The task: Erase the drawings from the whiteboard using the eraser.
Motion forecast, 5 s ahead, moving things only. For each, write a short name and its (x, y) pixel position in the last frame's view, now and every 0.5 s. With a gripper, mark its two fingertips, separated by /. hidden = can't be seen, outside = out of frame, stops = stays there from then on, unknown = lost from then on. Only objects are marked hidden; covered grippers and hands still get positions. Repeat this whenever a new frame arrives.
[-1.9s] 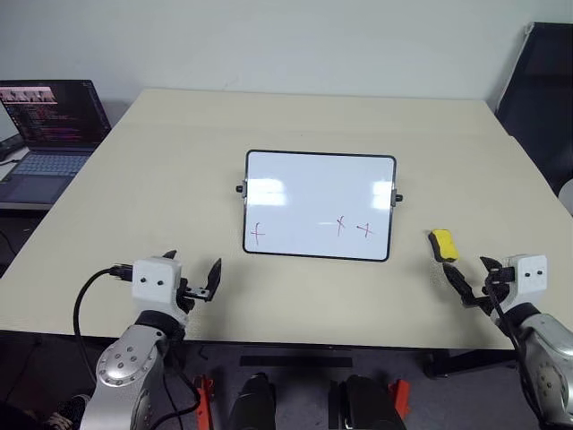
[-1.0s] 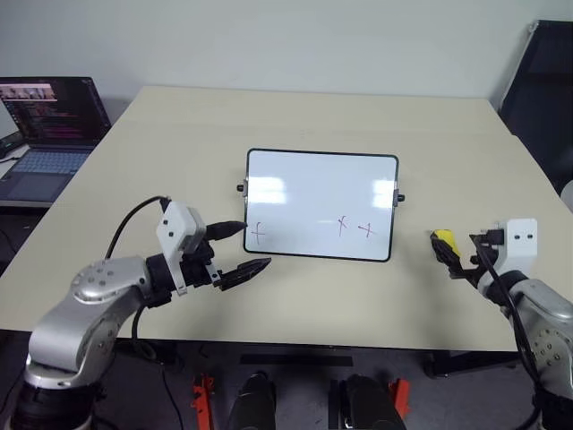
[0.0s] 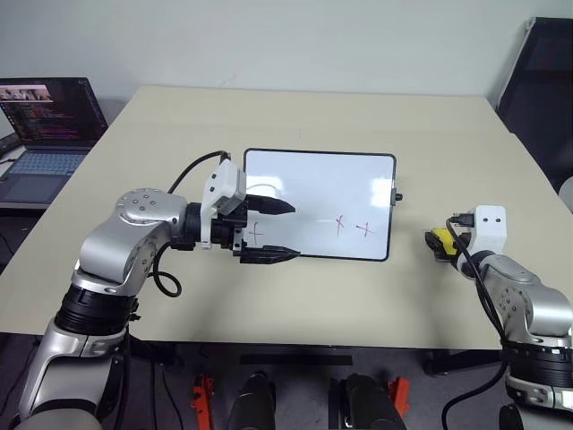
yellow and black eraser: (443, 245) (444, 242) (402, 245) (377, 226) (372, 225) (376, 225) (379, 231) (367, 239) (365, 238) (357, 251) (372, 266)
left gripper: (295, 211)/(301, 254) (287, 216)/(293, 257) (275, 227)/(286, 264) (268, 242)/(278, 280) (268, 247)/(277, 285) (269, 247)/(278, 285) (270, 247)/(279, 285) (270, 245)/(280, 284) (270, 247)/(280, 285) (260, 242)/(277, 275) (248, 239)/(273, 266)
right gripper: (425, 233)/(459, 233) (430, 231)/(455, 231) (384, 241)/(406, 233) (364, 226)/(382, 216) (361, 226)/(378, 215) (366, 227)/(383, 215) (368, 234)/(384, 220) (357, 243)/(370, 228) (354, 242)/(368, 226) (342, 253)/(354, 237) (349, 261)/(368, 252)

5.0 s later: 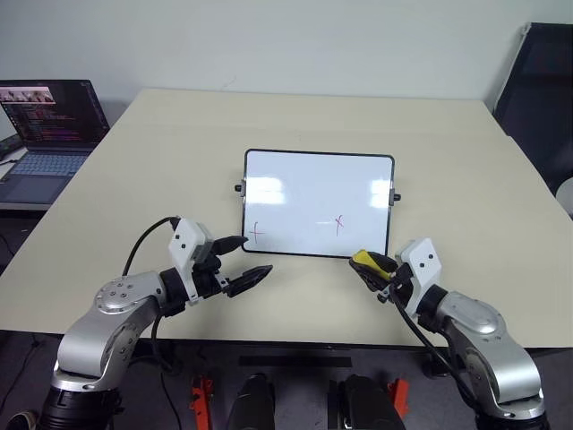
yellow and black eraser: (372, 266) (342, 226) (353, 242) (343, 224) (344, 249) (336, 252) (321, 246) (306, 239) (271, 230) (259, 231) (255, 238)
left gripper: (248, 239)/(273, 266) (256, 235)/(279, 264) (255, 240)/(278, 270) (257, 243)/(278, 274) (247, 246)/(270, 275) (209, 244)/(239, 266) (199, 247)/(232, 268) (189, 249)/(224, 270) (186, 251)/(218, 273) stops
right gripper: (349, 261)/(368, 252) (326, 225)/(343, 211) (341, 245)/(356, 230) (333, 227)/(345, 211) (330, 254)/(343, 236) (313, 252)/(331, 238) (300, 247)/(314, 231) (287, 242)/(298, 225) (259, 238)/(265, 219) (250, 240)/(252, 221) (247, 248)/(247, 228)

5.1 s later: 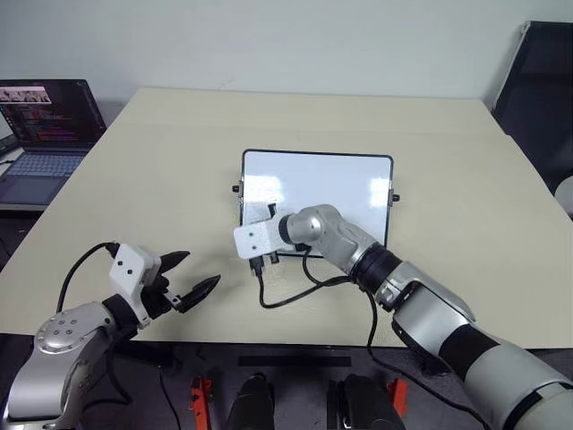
yellow and black eraser: (254, 239) (262, 230) (269, 236) (264, 231) (267, 215) (304, 239) (406, 219) (444, 247) (443, 244) hidden (445, 245)
left gripper: (190, 253)/(220, 275) (192, 252)/(222, 275) (193, 249)/(223, 272) (193, 250)/(224, 273) (196, 249)/(226, 272) (227, 228)/(253, 257) (290, 210)/(307, 248) (361, 211)/(367, 253) (372, 218)/(375, 261) (312, 200)/(333, 234) (176, 236)/(219, 239)
right gripper: (247, 250)/(246, 229) (253, 239)/(250, 218) (260, 247)/(255, 227) (254, 241)/(252, 220) (255, 224)/(254, 203) (294, 249)/(294, 228) (391, 216)/(413, 207) (430, 242)/(452, 236) (428, 231)/(458, 231) (380, 220)/(417, 211) (414, 246)/(453, 245)

